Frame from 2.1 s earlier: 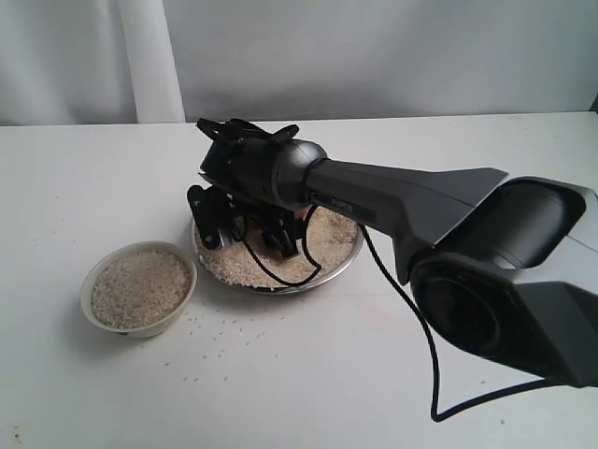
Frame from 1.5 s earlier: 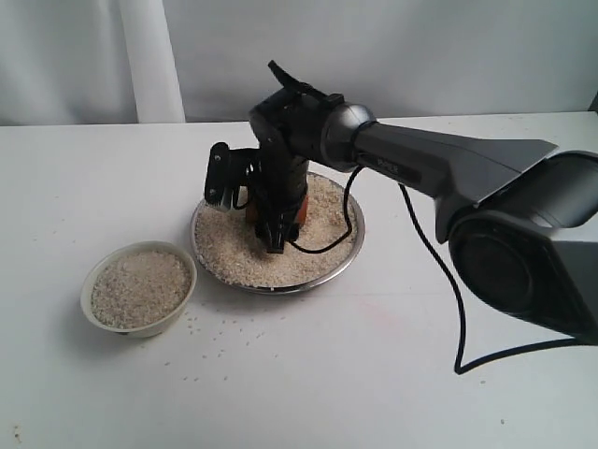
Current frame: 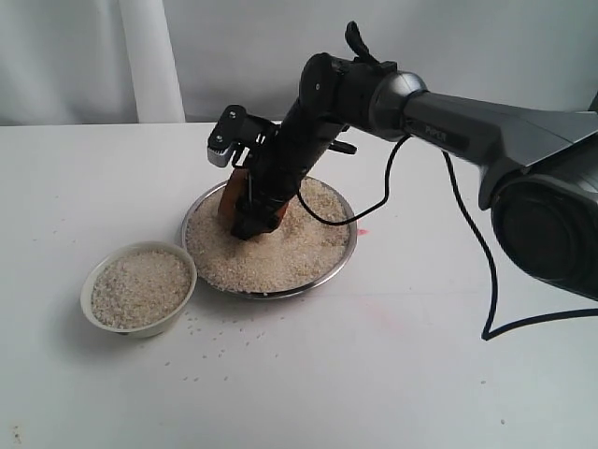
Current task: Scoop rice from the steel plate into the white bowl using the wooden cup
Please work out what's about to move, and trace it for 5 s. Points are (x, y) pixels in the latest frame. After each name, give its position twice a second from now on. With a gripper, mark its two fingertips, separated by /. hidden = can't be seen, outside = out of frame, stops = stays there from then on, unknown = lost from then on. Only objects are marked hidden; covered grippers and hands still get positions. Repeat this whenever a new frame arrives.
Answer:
wooden cup: (252, 203) (209, 198) (166, 194) (166, 231) (173, 241) (176, 245) (164, 253) (161, 239) (161, 263) (157, 228) (159, 256)
robot's right gripper: (242, 230)/(259, 190) (226, 201)/(243, 159) (162, 230)/(168, 178) (175, 261)/(166, 202) (186, 262)/(166, 203) (194, 259)/(164, 203) (181, 255)/(145, 199) (173, 234)/(134, 178) (190, 264)/(154, 209) (178, 221)/(135, 167) (194, 258)/(155, 204)

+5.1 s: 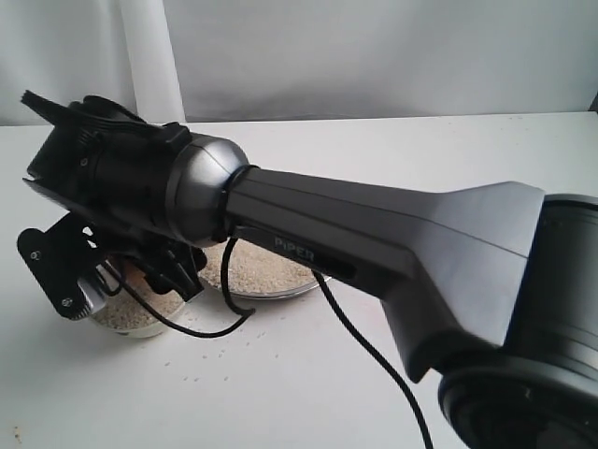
wooden cup: (159, 261) hidden (136, 196) (212, 168) (304, 166) (335, 197) (324, 207) (306, 215) (300, 214) (291, 203) (254, 197)
robot's right gripper: (182, 261)/(144, 207) (171, 214)/(118, 167) (167, 216)/(107, 176) (215, 193)/(189, 132) (322, 181)/(324, 128) (350, 220)/(345, 173) (339, 237)/(333, 191) (312, 245)/(310, 199) (302, 246)/(308, 202) (289, 238)/(303, 202) (259, 222)/(272, 186)

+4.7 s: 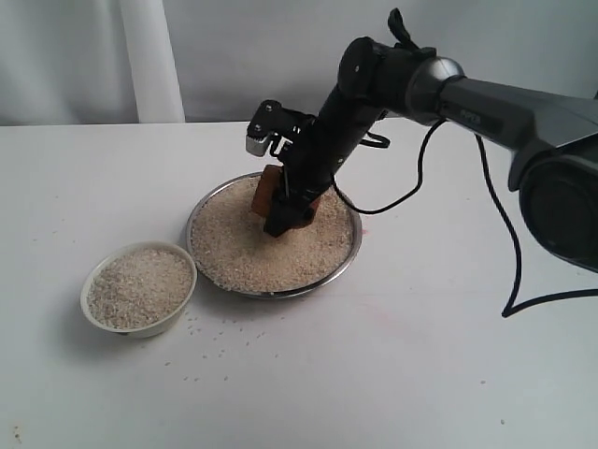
wooden cup: (285, 196) (234, 197) (182, 198) (171, 212) (166, 227) (165, 243) (169, 264) (169, 268) hidden hidden (136, 223)
robot's right gripper: (276, 229)/(290, 193) (244, 218)/(255, 182) (184, 234)/(191, 181) (175, 237)/(169, 177) (176, 241)/(157, 182) (176, 239)/(151, 181) (191, 261)/(163, 204) (179, 278)/(146, 221) (186, 233)/(143, 181) (199, 254)/(153, 206) (181, 237)/(139, 181)

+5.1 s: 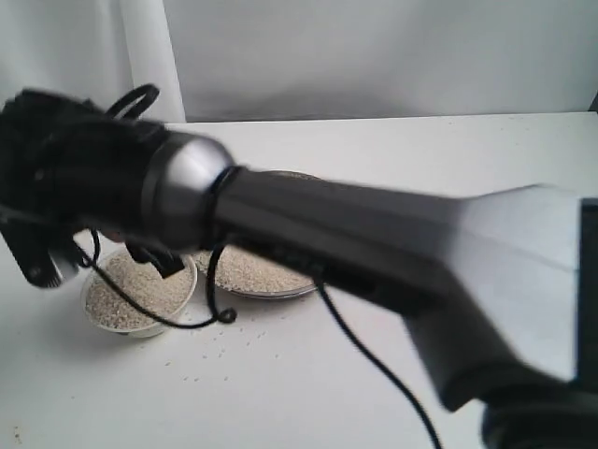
wooden cup: (136, 223) hidden hidden (541, 51) (511, 132) (490, 173) (477, 173) (437, 192) (458, 164) (438, 189) (431, 221)
robot's right gripper: (172, 220)/(136, 156) (237, 53)/outside outside (496, 106)/(546, 59) (456, 180)/(501, 142) (441, 202)/(479, 164) (431, 200)/(468, 162) (399, 233)/(444, 194) (429, 185)/(488, 152) (391, 207)/(442, 178) (394, 235)/(435, 204)

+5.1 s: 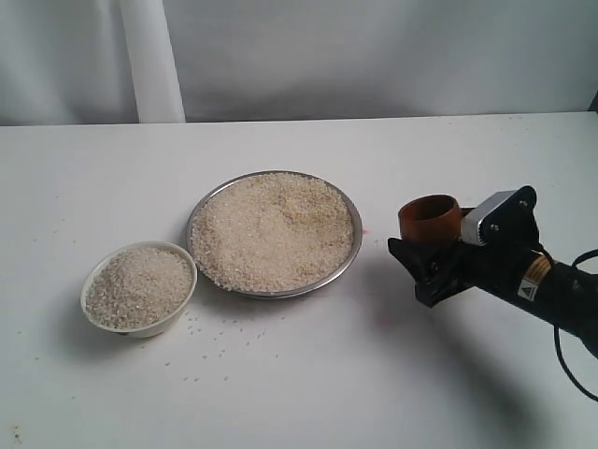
wooden cup: (431, 227) (413, 235) (422, 234) (423, 241) (423, 246) stops
robot's right gripper: (392, 242)/(432, 211) (379, 251)/(414, 219) (387, 247)/(422, 217) (377, 265)/(420, 216) (371, 242)/(412, 179) (372, 184)/(398, 122) (417, 92)/(417, 91) (466, 45)/(466, 45) (508, 24)/(508, 24) outside outside

